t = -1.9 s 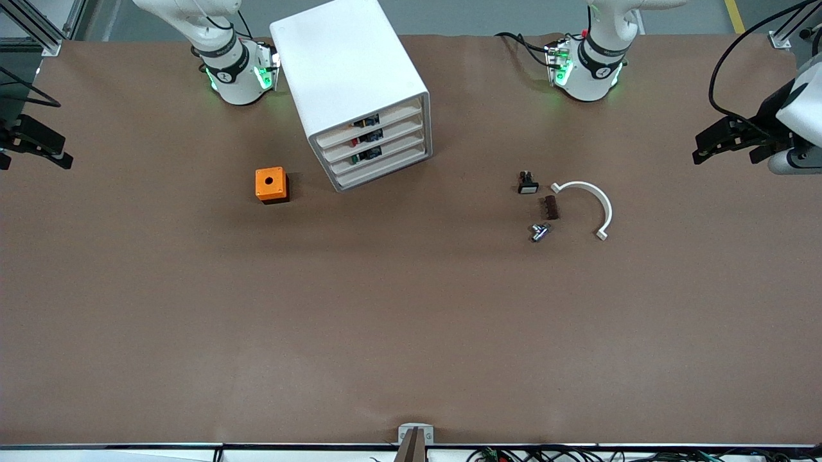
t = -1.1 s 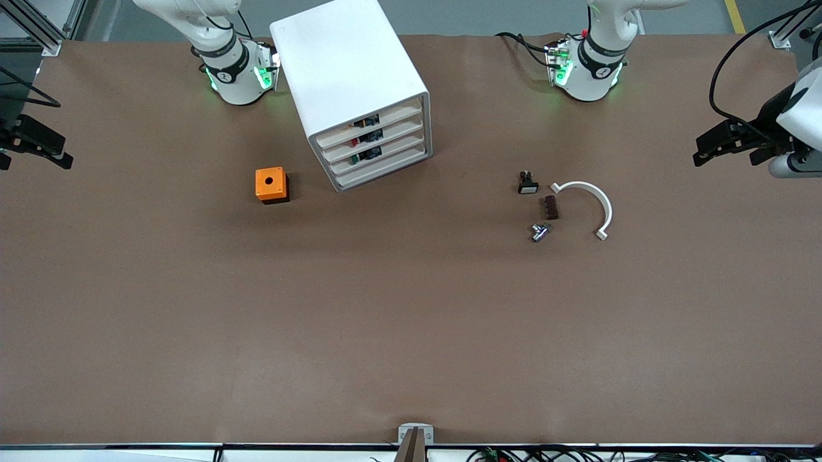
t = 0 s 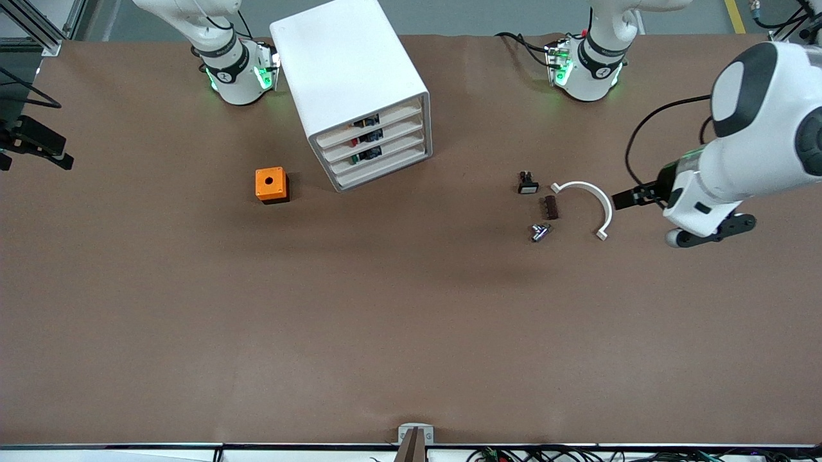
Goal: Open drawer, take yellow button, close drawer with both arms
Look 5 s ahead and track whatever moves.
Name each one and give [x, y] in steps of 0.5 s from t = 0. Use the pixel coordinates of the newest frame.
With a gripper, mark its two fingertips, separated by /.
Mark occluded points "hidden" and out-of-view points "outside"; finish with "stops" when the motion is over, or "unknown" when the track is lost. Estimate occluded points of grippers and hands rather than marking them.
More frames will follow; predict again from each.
white top drawer: [353, 87] [353, 87] [353, 87] [353, 87] [353, 87] [353, 87] [353, 87] [353, 87] [353, 87] [356, 93] [368, 123]
yellow push button: [365, 122] [365, 122] [365, 122] [365, 122] [365, 122] [365, 122] [365, 122] [365, 122] [365, 122] [366, 126] [376, 149]
robot's left gripper: [614, 203]/[656, 191] [540, 213]/[567, 181] [476, 194]/[492, 156] [440, 165]/[447, 131] [427, 150]/[430, 123] [416, 141]/[418, 125] [407, 131]/[409, 116] [399, 122]/[399, 109] [394, 110]/[393, 107] [395, 114]/[395, 111] [409, 142]/[409, 138]

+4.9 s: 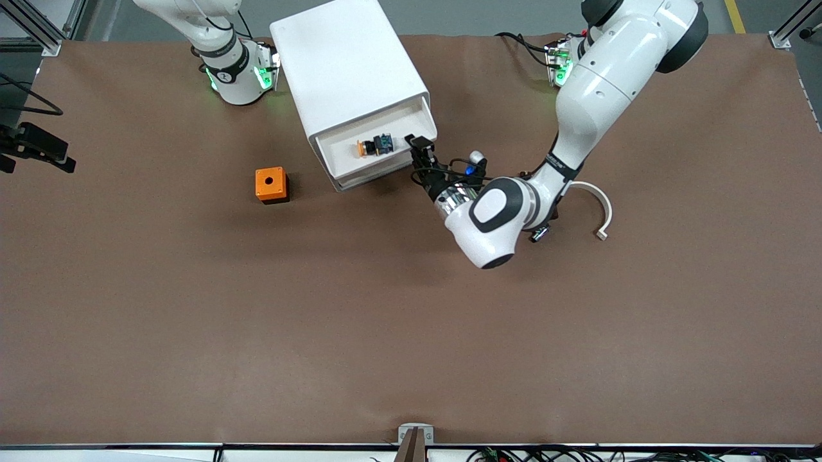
white top drawer: [367, 121] [378, 141] stops
yellow push button: [375, 146] [387, 167] [387, 167] [387, 167] [387, 167] [387, 167] [387, 167] [387, 167] [387, 167] [374, 169] [360, 171]
robot's left gripper: [407, 139]/[407, 135] [418, 159]/[418, 155] [421, 168]/[421, 154] [419, 189]/[431, 157] [438, 206]/[461, 174] [460, 226]/[489, 201] [479, 248]/[511, 226] [488, 269]/[522, 248] [475, 268]/[510, 247] [452, 251]/[488, 233] [437, 234]/[474, 219]
robot's right gripper: [16, 167]/[71, 167] [22, 160]/[77, 160] [14, 151]/[68, 155] [88, 134]/[130, 155] [170, 139]/[200, 171] [257, 153]/[280, 188] [337, 161]/[354, 196] [362, 154]/[381, 187] [378, 145]/[397, 176] [384, 145]/[401, 173] [388, 156]/[396, 169]

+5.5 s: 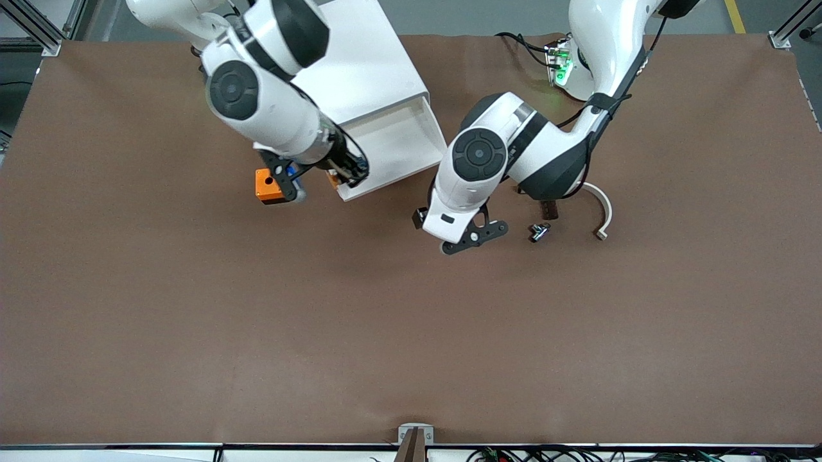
white top drawer: [378, 141] [378, 141] [378, 141] [375, 137] [365, 117] [359, 102] [353, 88] stops
yellow push button: [347, 173] [264, 207] [195, 235] [156, 253] [153, 267] [153, 266] [154, 266] stops
robot's left gripper: [427, 223]/[465, 209] [406, 202]/[443, 192] [395, 189]/[432, 180] [389, 186]/[425, 175] [376, 169]/[411, 157] [366, 155]/[400, 140] [359, 142]/[392, 127] [359, 142]/[391, 126] [366, 161]/[401, 146] [419, 183]/[459, 177] [518, 182]/[557, 184]
robot's right gripper: [355, 160]/[365, 175] [270, 193]/[282, 205] [198, 221]/[212, 229] [157, 241]/[172, 244] [151, 256]/[165, 257] [151, 258]/[165, 258] [149, 257]/[163, 257] [149, 256]/[164, 256] [145, 257]/[167, 257] [138, 257]/[170, 257] [134, 263]/[166, 262]

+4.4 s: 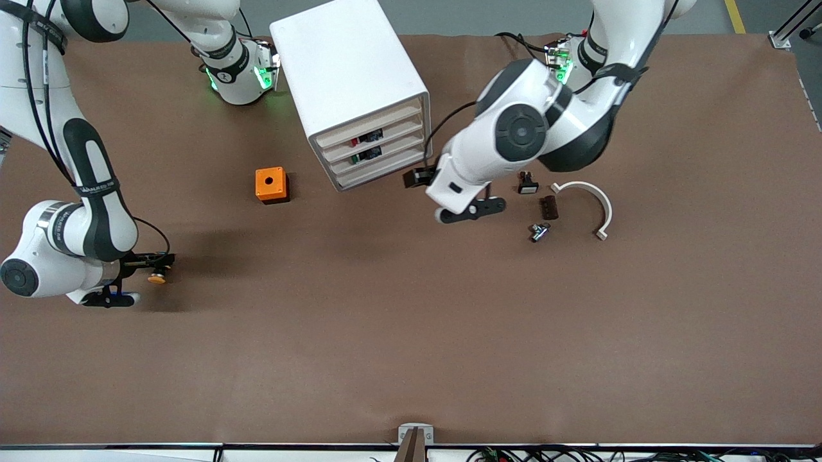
robot's left gripper: [411, 183]/[450, 175] [506, 182]/[546, 183] [604, 182]/[644, 189] [655, 188]/[701, 194] [682, 185]/[731, 188] [686, 185]/[735, 187] [687, 184]/[736, 187] [690, 184]/[741, 187] [701, 177]/[755, 180] [709, 173]/[764, 176] [709, 171]/[764, 174]
robot's right gripper: [139, 257]/[170, 257] [135, 261]/[167, 261] [120, 267]/[155, 267] [113, 260]/[152, 260] [81, 246]/[126, 245] [83, 220]/[131, 219] [52, 192]/[105, 193] [43, 181]/[97, 183] stops

